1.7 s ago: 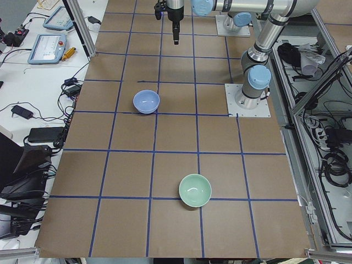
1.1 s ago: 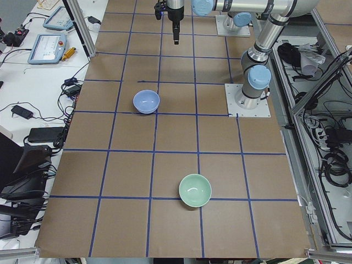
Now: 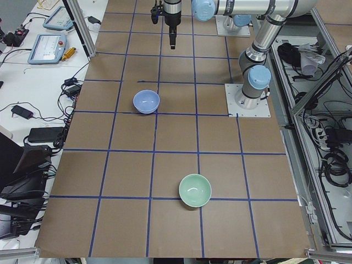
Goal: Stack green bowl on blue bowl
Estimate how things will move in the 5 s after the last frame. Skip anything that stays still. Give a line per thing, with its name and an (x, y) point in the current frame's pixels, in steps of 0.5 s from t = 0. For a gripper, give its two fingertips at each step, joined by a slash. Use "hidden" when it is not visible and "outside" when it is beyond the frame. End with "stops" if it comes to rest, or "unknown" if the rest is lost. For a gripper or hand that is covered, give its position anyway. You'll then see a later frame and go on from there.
robot's left gripper: (173, 50)/(173, 38) (169, 64)/(172, 52) (170, 86)/(177, 72) (178, 110)/(188, 96) (183, 137)/(197, 125) (191, 162)/(208, 153) (197, 179)/(215, 173) (201, 188)/(218, 183) (201, 191)/(218, 187) (201, 193)/(218, 189) (203, 194)/(215, 190)

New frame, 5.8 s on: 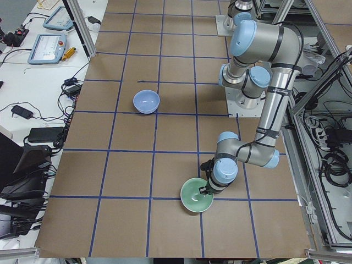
green bowl: (197, 195) (196, 194) (196, 194) (185, 180) (170, 162) (154, 137) (138, 107) (137, 95) (139, 92) (142, 96) (146, 99)
robot's left gripper: (209, 193)/(211, 192) (210, 192)/(211, 192) (210, 192)/(211, 192) (201, 185)/(202, 185) (189, 168)/(190, 168) (170, 137)/(170, 137) (153, 107)/(154, 107) (149, 90)/(150, 90) (150, 90)/(151, 90) (152, 94)/(153, 94) (152, 95)/(156, 94)

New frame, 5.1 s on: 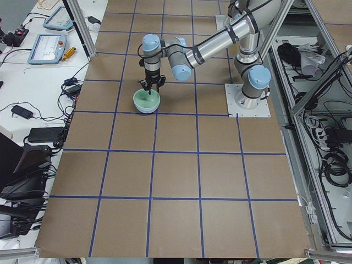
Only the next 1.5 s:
robot's left gripper: (151, 94)/(157, 92) (152, 83)/(165, 77) (161, 65)/(167, 54) (170, 49)/(171, 37)

